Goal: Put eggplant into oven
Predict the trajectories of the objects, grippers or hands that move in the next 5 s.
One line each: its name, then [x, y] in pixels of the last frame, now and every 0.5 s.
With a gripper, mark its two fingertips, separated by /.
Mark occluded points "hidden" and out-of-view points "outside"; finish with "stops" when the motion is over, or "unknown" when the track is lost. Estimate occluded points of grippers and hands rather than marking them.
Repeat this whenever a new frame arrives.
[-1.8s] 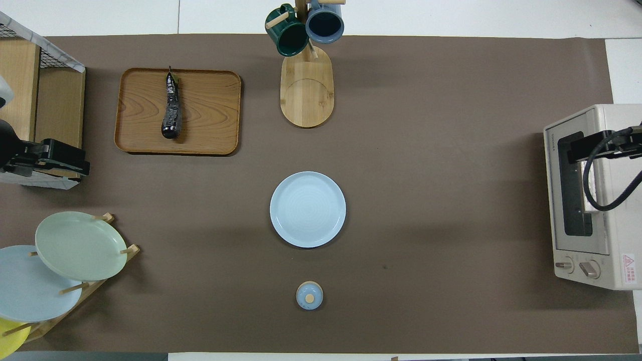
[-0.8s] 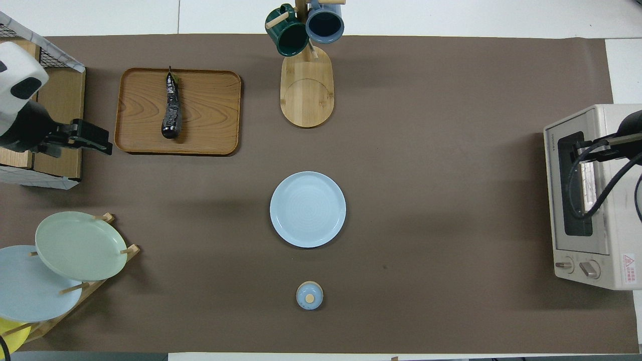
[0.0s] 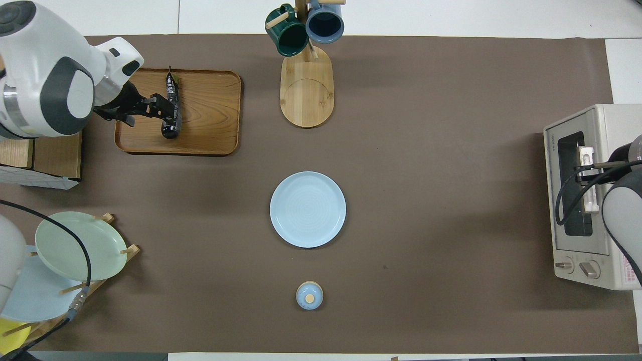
dark purple eggplant: [172, 106] [172, 106] [171, 106] [167, 106] [170, 106] [195, 119] [276, 170] [300, 194] [309, 206] stops
toaster oven door with glass window: [576, 183] [576, 183] [576, 183] [576, 183] [576, 183] [575, 183] [567, 183] [545, 184] [527, 186] [520, 188] [520, 188]
robot's left gripper: [171, 119]/[135, 121] [182, 122]/[148, 122] [184, 126]/[155, 126] [178, 125]/[161, 125] [176, 121]/[160, 121] [205, 140]/[187, 141] [289, 192]/[271, 191] [314, 220]/[298, 218] [318, 225]/[300, 223] [302, 211]/[264, 207] [185, 167]/[144, 162]
robot's right gripper: [585, 181]/[584, 181] [581, 190]/[580, 190] [571, 194]/[571, 194] [560, 190]/[560, 190] [591, 187]/[590, 187] [584, 187]/[584, 187] [571, 187]/[571, 187] [519, 189]/[518, 189] [489, 189]/[489, 189] [478, 189]/[477, 189] [475, 186]/[475, 186]

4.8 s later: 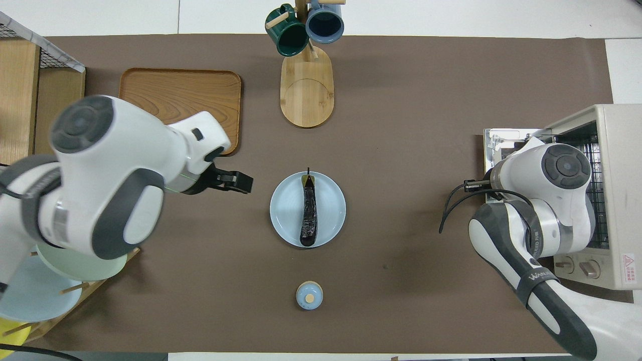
dark purple eggplant: [309, 210] [309, 210] [309, 210] [309, 210] [309, 210] [309, 210] [309, 210] [309, 210] [309, 210] [323, 210] [359, 199]
light blue plate: [308, 210] [308, 210] [308, 210] [308, 210] [308, 210] [308, 210] [308, 210] [308, 210] [308, 210] [319, 210] [355, 199]
robot's left gripper: [244, 186]/[203, 181] [145, 160]/[103, 157] [98, 163]/[47, 159] [90, 169]/[36, 168] [93, 173]/[40, 171] [85, 168]/[30, 166] [88, 168]/[34, 167] [82, 168]/[28, 168] [78, 168]/[23, 169] stops
robot's right gripper: [478, 189]/[478, 189] [472, 183]/[471, 183] [445, 179]/[432, 179] [389, 190]/[368, 189] [298, 217]/[279, 216] [278, 208]/[258, 207] [281, 209]/[260, 210] [282, 212]/[263, 213] [279, 216]/[266, 217] [280, 219]/[277, 219] [313, 206]/[312, 206]

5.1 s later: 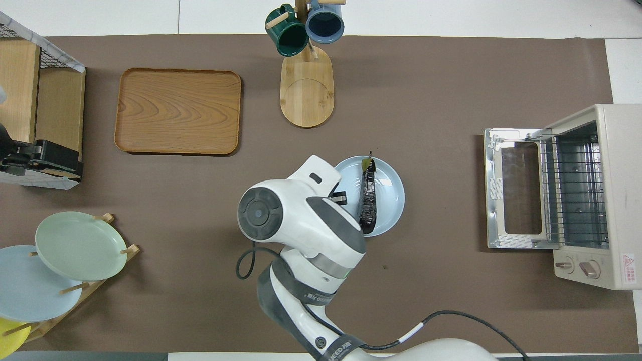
dark purple eggplant: [368, 196] [457, 179] [496, 175] hidden hidden hidden hidden hidden [573, 182] stops
light blue plate: [364, 196] [451, 181] [492, 178] hidden hidden [574, 187] [567, 187] stops
robot's right gripper: [326, 199]/[325, 199] [417, 174]/[416, 174] [460, 177]/[459, 177] [516, 187]/[514, 187] [534, 196]/[532, 196] [544, 193]/[542, 194] [545, 193]/[534, 196] [496, 187]/[494, 187] [460, 187]/[460, 187] [470, 191]/[469, 191] [480, 191]/[480, 191]

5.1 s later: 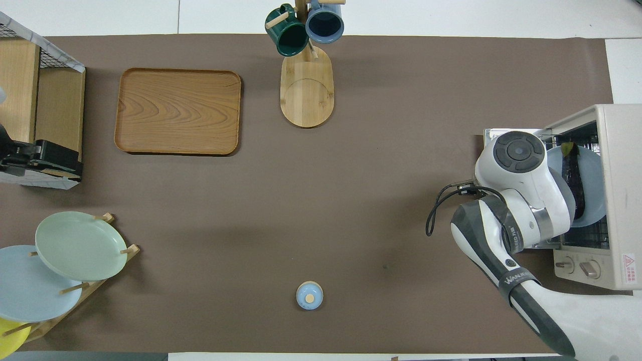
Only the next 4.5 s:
light blue plate: [569, 187] [579, 186] hidden hidden [605, 185] stops
toaster oven door with glass window: [520, 188] [527, 186] [556, 183] [576, 183] stops
robot's right gripper: [480, 191]/[480, 191] [496, 188]/[496, 188] [551, 183]/[551, 183] [594, 186]/[593, 186] [627, 169]/[602, 173] [617, 161]/[560, 173] [618, 161]/[561, 167] [625, 160]/[568, 165] [631, 159]/[573, 163] [638, 157]/[580, 159]

